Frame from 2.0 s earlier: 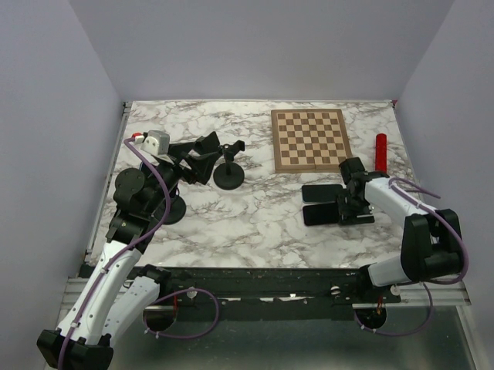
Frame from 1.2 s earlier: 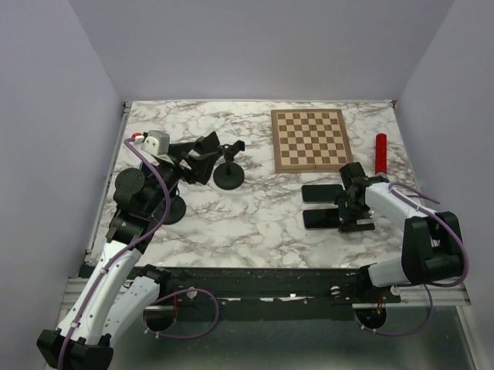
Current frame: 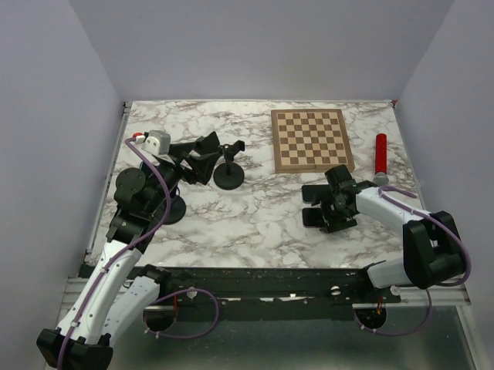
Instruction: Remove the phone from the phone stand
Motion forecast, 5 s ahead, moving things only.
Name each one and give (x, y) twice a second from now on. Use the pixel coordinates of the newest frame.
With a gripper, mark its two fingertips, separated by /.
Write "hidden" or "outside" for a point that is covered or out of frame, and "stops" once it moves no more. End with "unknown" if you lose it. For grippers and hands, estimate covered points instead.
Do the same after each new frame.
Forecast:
robot's left gripper: (195, 142)/(218, 152) (193, 142)/(216, 151) (193, 142)/(216, 151) (179, 141)/(207, 150) (137, 151)/(170, 154) (85, 193)/(121, 191) (84, 205)/(120, 205) (91, 204)/(127, 205) (92, 204)/(128, 205) stops
robot's right gripper: (315, 206)/(321, 228) (317, 203)/(323, 222) (323, 198)/(332, 221) (323, 191)/(342, 207) (261, 157)/(284, 154) (170, 174)/(192, 154) (144, 188)/(155, 159) (141, 185)/(151, 159) (138, 192)/(148, 165) (137, 191)/(151, 165) (138, 186)/(152, 164)

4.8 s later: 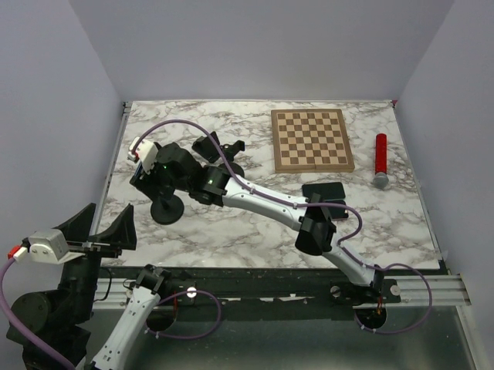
black phone with blue edge: (151, 183) (158, 180) (190, 180) (215, 178) (225, 174) (222, 176) (222, 176) (221, 176) (220, 178) (221, 181) (224, 183)
black round-base phone stand: (163, 200) (164, 196) (190, 205) (211, 200) (217, 198) (212, 200) (211, 200) (209, 200) (206, 203) (206, 207) (206, 210)
robot's left gripper: (94, 203)/(130, 205) (116, 197)/(149, 198) (148, 196)/(174, 197) (187, 194)/(203, 196) (205, 185)/(217, 188) (208, 181)/(218, 183) (209, 179)/(217, 181) (209, 179)/(219, 182) (210, 179)/(217, 181) (211, 179)/(216, 181) (218, 184)/(222, 186)
robot's right gripper: (137, 188)/(150, 166) (150, 181)/(167, 163) (174, 176)/(196, 162) (204, 172)/(227, 163) (209, 168)/(231, 161) (206, 171)/(228, 163) (206, 171)/(228, 163) (206, 170)/(228, 163) (203, 172)/(224, 164) (204, 173)/(224, 166) (217, 175)/(231, 167)

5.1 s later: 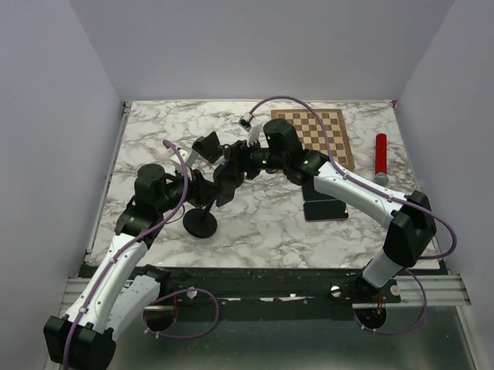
black phone with blue edge: (225, 183) (226, 183) (227, 185) (224, 191) (223, 192) (216, 192) (215, 192) (215, 191) (215, 190) (218, 189) (233, 178)
black round-base phone stand: (205, 210) (229, 204) (226, 205) (225, 207) (225, 207) (223, 207) (223, 207) (223, 206) (223, 206) (224, 205) (227, 201)
robot's left gripper: (218, 185)/(222, 187) (218, 189)/(222, 191) (218, 188)/(222, 190) (211, 186)/(224, 193) (169, 186)/(194, 189) (146, 192)/(172, 188) (148, 191)/(174, 187) (152, 190)/(177, 186) (152, 190)/(178, 186) (157, 191)/(182, 188) (194, 191)/(213, 193)
robot's right gripper: (218, 176)/(231, 169) (223, 176)/(223, 176) (217, 174)/(229, 165) (213, 172)/(236, 163) (211, 175)/(239, 166) (196, 183)/(226, 173) (200, 185)/(230, 173) (203, 181)/(229, 170) (203, 184)/(230, 172) (207, 183)/(229, 172) (220, 168)/(241, 159)

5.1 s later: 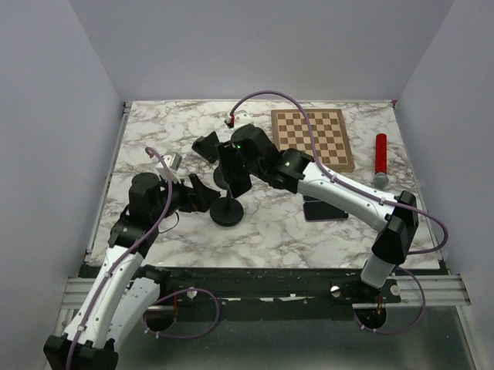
black phone with blue edge: (235, 176) (232, 178) (231, 179) (232, 181) (231, 184) (233, 187) (268, 183) (291, 192) (310, 211) (330, 230) (330, 235)
black round-base phone stand: (228, 200) (217, 204) (215, 206) (214, 209) (217, 214) (212, 206) (198, 186) (193, 190) stops
robot's left gripper: (199, 190)/(219, 192) (217, 180)/(227, 182) (223, 181)/(226, 182) (222, 183)/(225, 184) (221, 188)/(224, 189) (209, 187)/(213, 188) (195, 167)/(199, 167) (187, 171)/(192, 170) (173, 168)/(193, 163) (149, 151)/(176, 149) (147, 159)/(175, 158)
robot's right gripper: (219, 168)/(240, 159) (215, 171)/(235, 162) (214, 171)/(234, 163) (220, 173)/(236, 164) (217, 182)/(224, 171) (218, 172)/(227, 163) (254, 170)/(273, 167) (282, 178)/(304, 181) (308, 193)/(326, 205) (333, 224)/(342, 244) (338, 224)/(340, 245)

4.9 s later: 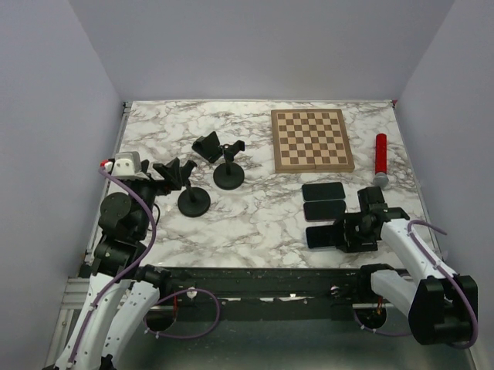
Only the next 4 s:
robot's left gripper: (148, 159)/(177, 158) (145, 160)/(173, 158) (145, 160)/(173, 158) (145, 160)/(173, 158) (145, 160)/(173, 158) (145, 160)/(173, 158) (146, 162)/(174, 161) (133, 158)/(162, 156) (98, 166)/(131, 164)
robot's right gripper: (336, 225)/(338, 247) (341, 222)/(343, 243) (339, 225)/(341, 245) (338, 224)/(340, 245) (338, 221)/(340, 247) (347, 192)/(355, 218) (335, 165)/(355, 175) (354, 142)/(377, 147) (382, 129)/(407, 135)

